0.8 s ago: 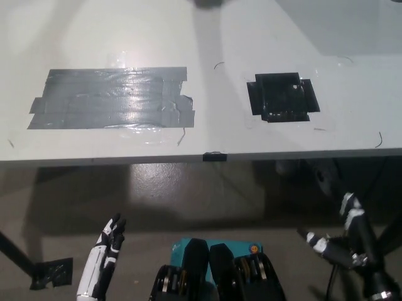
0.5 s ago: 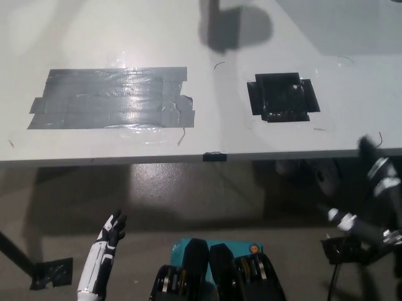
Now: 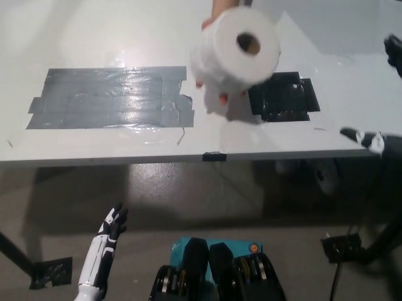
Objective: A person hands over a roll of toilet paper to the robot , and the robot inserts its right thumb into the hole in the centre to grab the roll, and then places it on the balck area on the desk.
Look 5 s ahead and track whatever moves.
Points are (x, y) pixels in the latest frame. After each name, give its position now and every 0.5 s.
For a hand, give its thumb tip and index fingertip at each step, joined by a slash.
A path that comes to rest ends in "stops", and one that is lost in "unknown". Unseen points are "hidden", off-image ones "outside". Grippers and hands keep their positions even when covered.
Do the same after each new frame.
white toilet paper roll: (235, 50) (222, 87) (225, 86) (230, 82) (230, 85) (221, 89) (219, 91) (223, 89) (238, 81) (274, 46) (312, 31)
left robot hand: (116, 224)/(121, 203) (117, 222)/(122, 201) (120, 222)/(124, 201) (122, 221)/(127, 200) (122, 221)/(127, 200) (123, 222)/(128, 201) (126, 220)/(131, 199) (126, 219)/(132, 196) stops
right robot hand: (341, 131)/(387, 39) (303, 59)/(330, 2) (269, 69)/(278, 15) (239, 84)/(233, 30) (237, 86)/(232, 36) (224, 89)/(215, 42) (221, 89)/(216, 52) (238, 89)/(243, 62) (258, 93)/(259, 80) (290, 65)/(287, 73) (330, 46)/(321, 59)
human hand: (199, 85)/(224, 102) (189, 72)/(214, 130) (191, 68)/(218, 129) (194, 66)/(223, 126) (195, 68)/(224, 128) (187, 74)/(214, 131) (184, 79)/(213, 132) (188, 103)/(208, 130) (194, 106)/(215, 128) (179, 45)/(192, 59) outside

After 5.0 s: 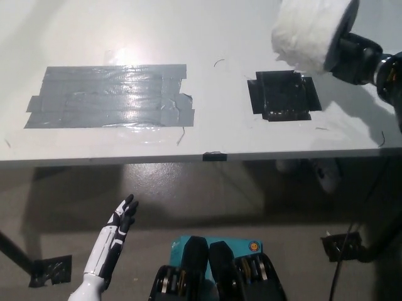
white toilet paper roll: (315, 30) (307, 55) (309, 54) (311, 60) (307, 86) (308, 87) (308, 90) stops
left robot hand: (126, 216)/(132, 195) (126, 216)/(132, 195) (127, 214)/(132, 192) (128, 211)/(133, 189) (129, 208)/(134, 184) (129, 206)/(134, 182) (130, 206)/(135, 183) (132, 198)/(137, 175) (135, 181)/(140, 158) (137, 174)/(142, 152) (138, 169)/(142, 149)
right robot hand: (333, 45)/(323, 58) (318, 61)/(328, 55) (320, 58)/(332, 43) (320, 60)/(332, 37) (316, 80)/(322, 51) (314, 79)/(315, 47) (308, 70)/(309, 32) (301, 58)/(308, 13) outside (314, 39)/(342, 6) (289, 134)/(323, 40)

